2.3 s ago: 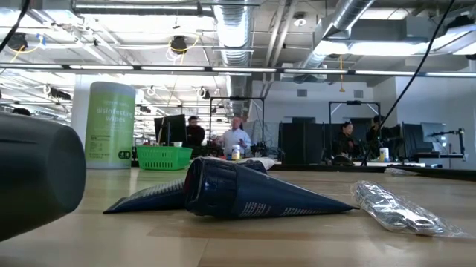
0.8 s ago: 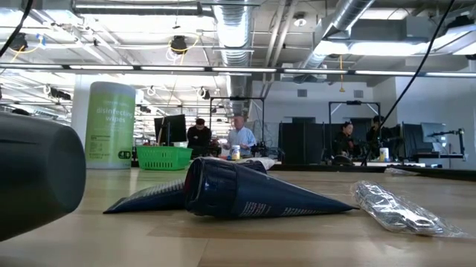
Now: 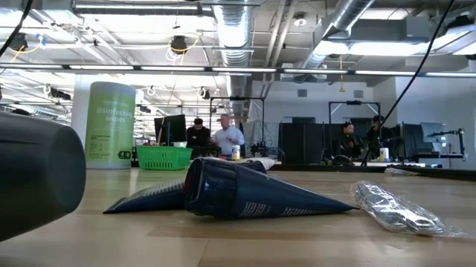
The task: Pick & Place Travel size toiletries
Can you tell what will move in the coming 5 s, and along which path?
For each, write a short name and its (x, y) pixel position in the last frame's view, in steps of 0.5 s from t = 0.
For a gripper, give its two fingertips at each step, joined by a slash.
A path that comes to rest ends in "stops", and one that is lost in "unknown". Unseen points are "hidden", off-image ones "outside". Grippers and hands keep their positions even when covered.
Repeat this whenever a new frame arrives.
clear plastic toiletry case: hidden hidden hidden (175, 52) (172, 95) (168, 116) (166, 128) (168, 131) (170, 136) (166, 149) hidden
robot's left gripper: outside outside outside (189, 53)/(189, 53) (183, 98)/(183, 98) (173, 118)/(173, 118) (172, 137)/(172, 137) (172, 136)/(172, 136) (176, 135)/(176, 135) (171, 154)/(171, 154) (169, 151)/(174, 154)

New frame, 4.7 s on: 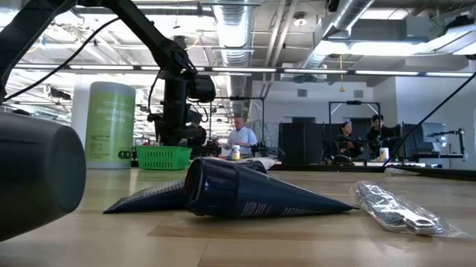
robot's left gripper: (171, 154)/(172, 154) (169, 138)/(177, 142) (188, 101)/(196, 102) (204, 71)/(211, 67) (211, 29)/(215, 19) outside (81, 76)/(81, 76) (56, 135)/(56, 135) (45, 180)/(45, 180) (104, 181)/(104, 181) (146, 116)/(146, 116)

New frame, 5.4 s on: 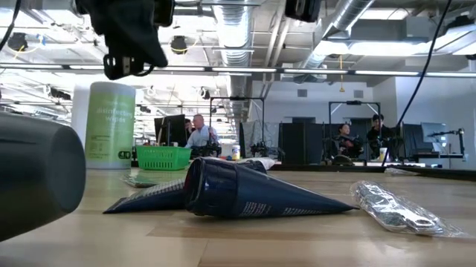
robot's left gripper: (164, 66)/(164, 66) outside outside outside outside outside outside outside (24, 85)/(25, 35) (5, 169)/outside (23, 203)/(6, 209)

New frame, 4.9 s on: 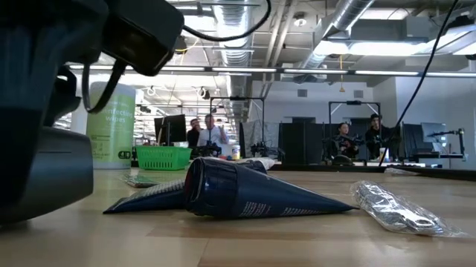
dark gray bottle: (41, 173) (33, 171) (25, 73) hidden hidden hidden hidden hidden hidden hidden hidden
robot's left gripper: (18, 200)/(1, 203) (19, 204)/(5, 209) (14, 114)/(1, 100) outside outside outside outside outside outside outside outside

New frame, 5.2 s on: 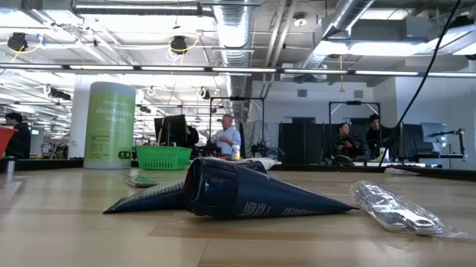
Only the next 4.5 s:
robot's left gripper: outside outside outside outside (187, 13)/(187, 12) (206, 17)/(206, 17) (199, 25)/(199, 25) (166, 32)/(166, 32) (164, 29)/(164, 28) (167, 29)/(167, 28)
robot's right gripper: outside outside outside outside outside (313, 22)/(313, 22) (268, 89)/(267, 90) (245, 93)/(235, 103) (264, 141)/(243, 147) (254, 158)/(237, 161)

